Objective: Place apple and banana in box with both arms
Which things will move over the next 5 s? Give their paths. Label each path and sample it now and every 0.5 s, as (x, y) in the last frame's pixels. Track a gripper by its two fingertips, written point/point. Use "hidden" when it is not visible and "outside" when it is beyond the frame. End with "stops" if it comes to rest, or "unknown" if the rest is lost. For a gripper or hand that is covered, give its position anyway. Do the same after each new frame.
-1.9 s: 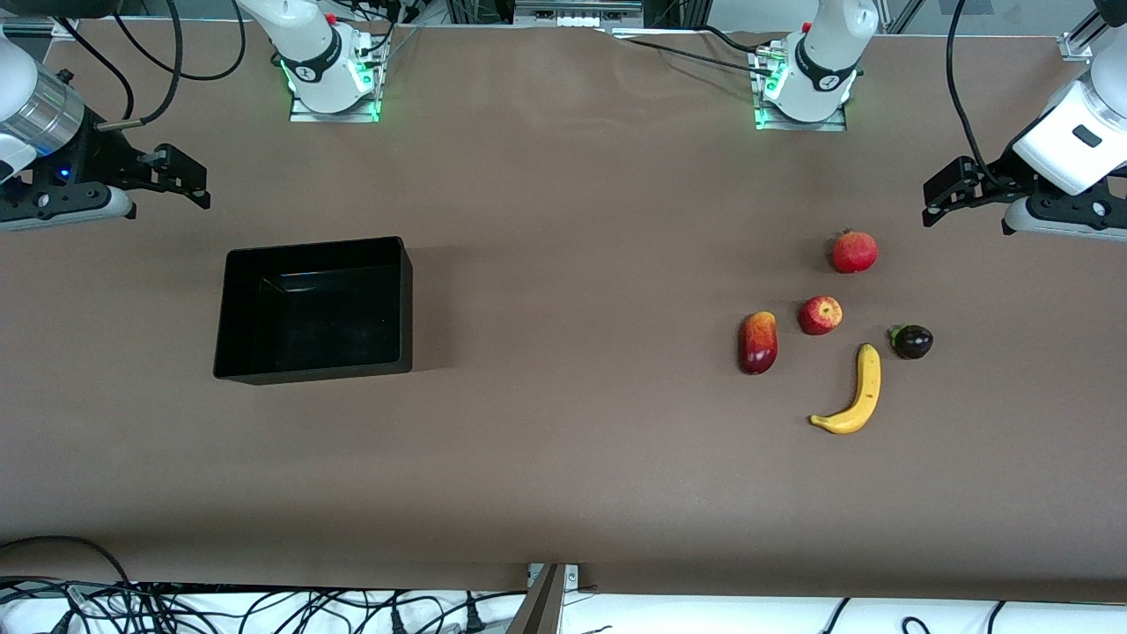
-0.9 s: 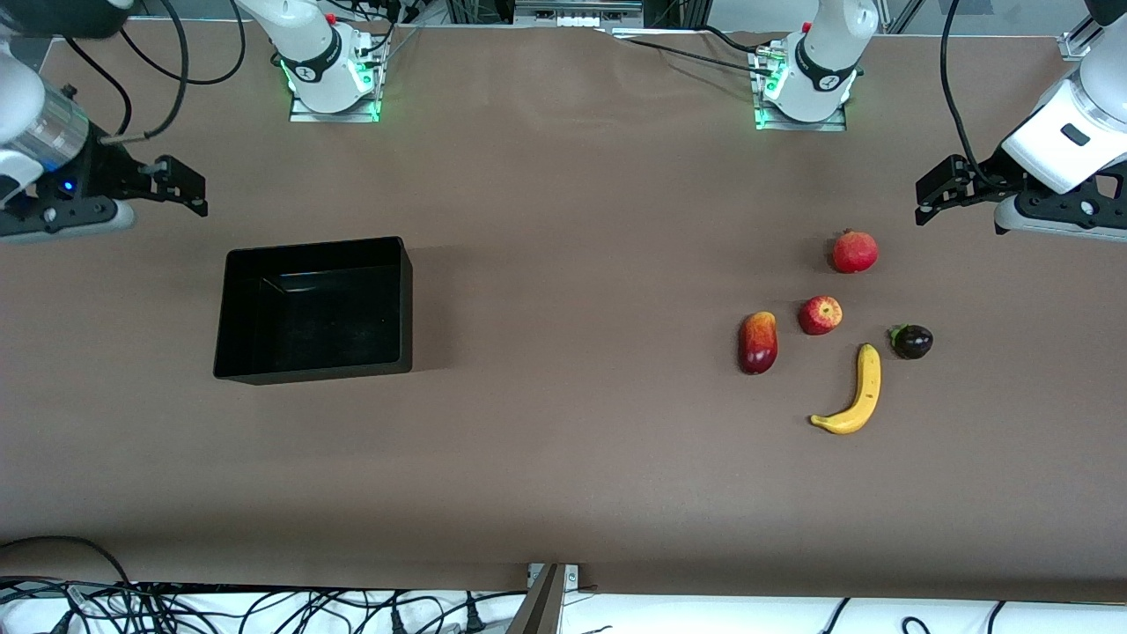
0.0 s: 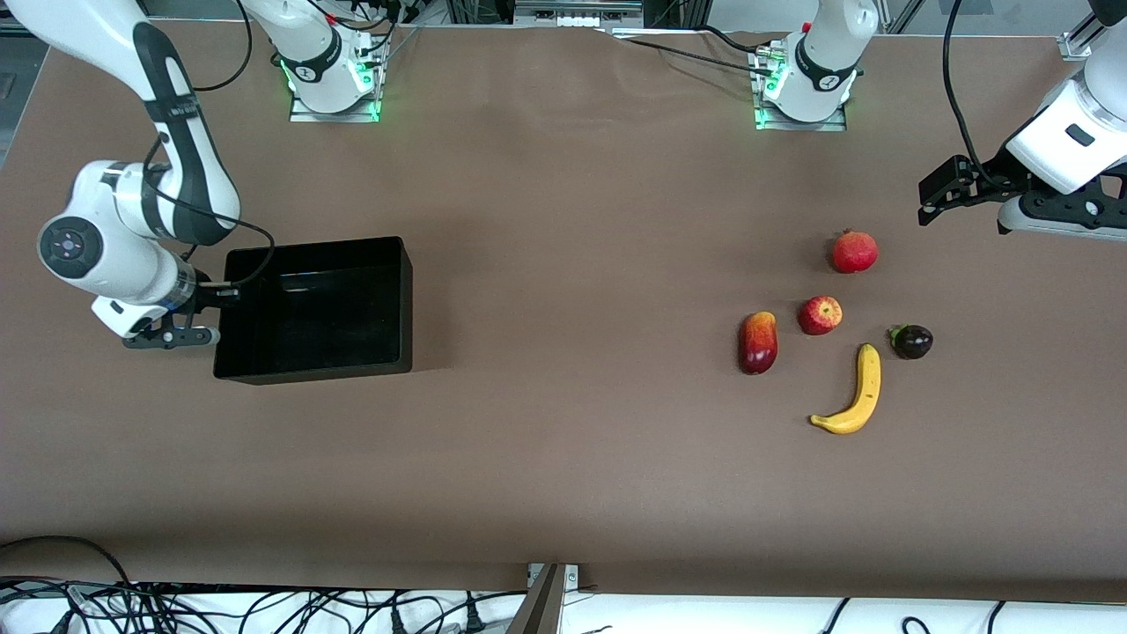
black box: (313, 310) (318, 310) (351, 327) (476, 305) (577, 300) (624, 311) (636, 315) stops
robot's left gripper: (923, 220)/(995, 228) (923, 220)/(995, 228) (922, 220)/(994, 228) (927, 221)/(1001, 229) (908, 213)/(977, 221) (860, 275)/(917, 290) (817, 311)/(865, 322) (796, 311)/(842, 319) (810, 317)/(848, 323) (716, 295)/(757, 296) (654, 296)/(689, 296)
robot's right gripper: (200, 308)/(249, 306) (229, 311)/(240, 311) (257, 327)/(260, 327) (364, 316)/(367, 316) (486, 296)/(489, 295) (544, 306)/(547, 306) (542, 309)/(559, 309) (458, 318)/(513, 322) (280, 253)/(342, 254) (162, 221)/(227, 215) (152, 215)/(221, 209)

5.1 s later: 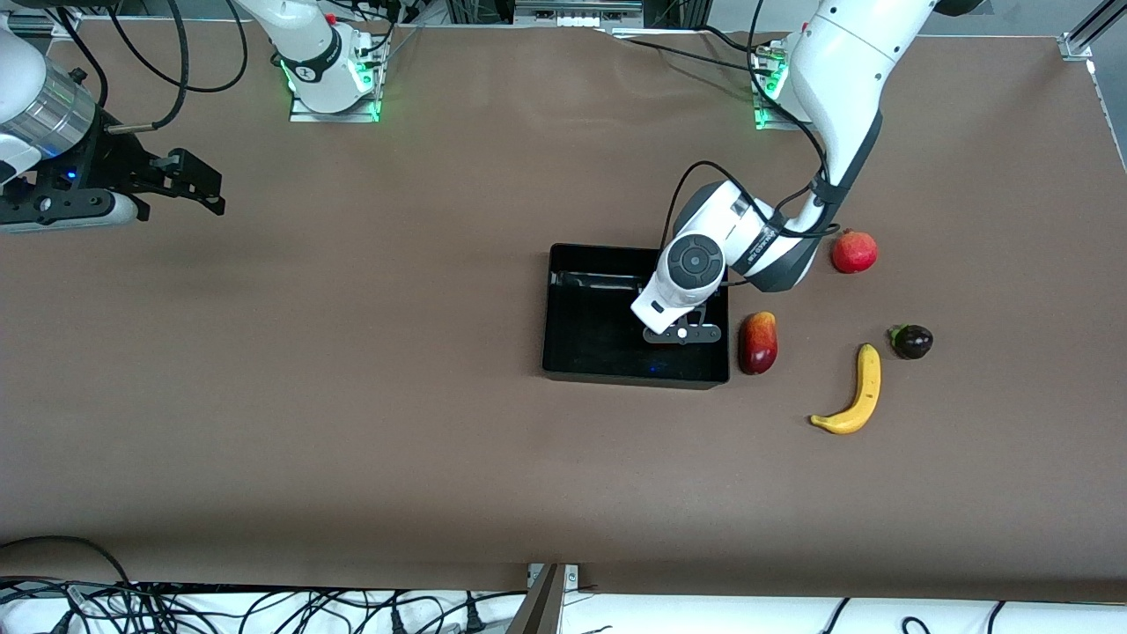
yellow banana: (858, 394) (858, 394) (858, 394) (858, 394) (856, 393) (836, 382) (737, 339) (631, 307) (617, 315) (608, 321) (608, 321)
robot's left gripper: (653, 297)/(690, 297) (679, 308)/(730, 304) (830, 355)/(884, 371) (839, 383)/(883, 409) (853, 391)/(868, 400) (843, 385)/(859, 395) (743, 339)/(761, 345) (621, 298)/(638, 300) (617, 311)/(636, 313) (641, 326)/(692, 327) (794, 304)/(860, 310)
robot's right gripper: (150, 215)/(219, 210) (124, 211)/(197, 209) (131, 226)/(203, 223) stops

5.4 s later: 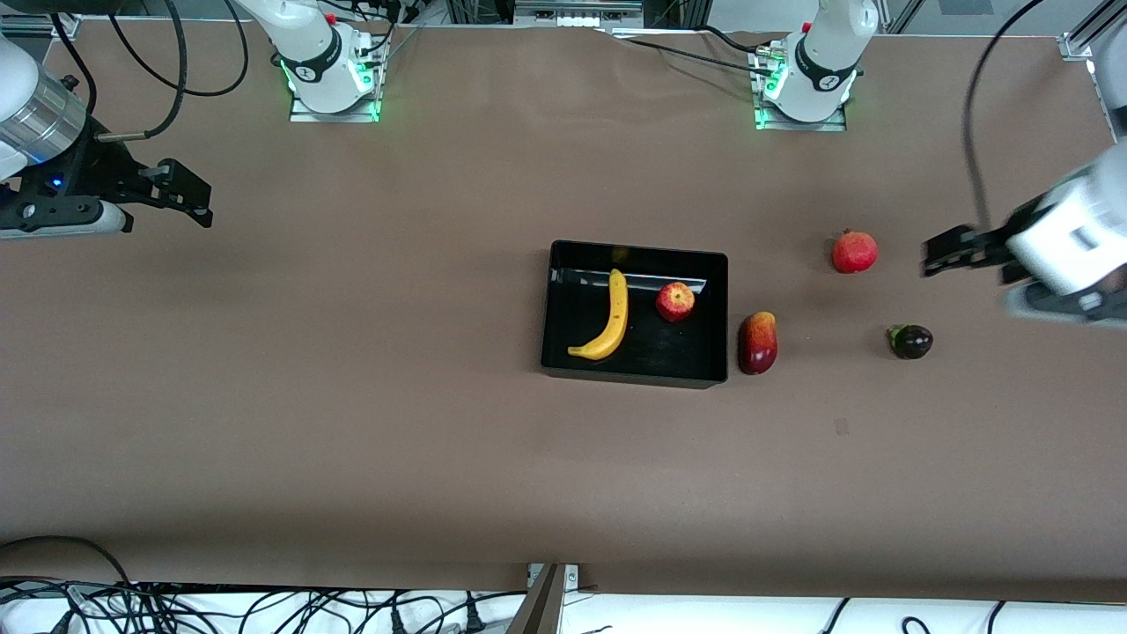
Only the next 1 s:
robot's left gripper: (930, 269)/(1001, 276) (947, 222)/(1022, 230) (944, 222)/(1017, 230)

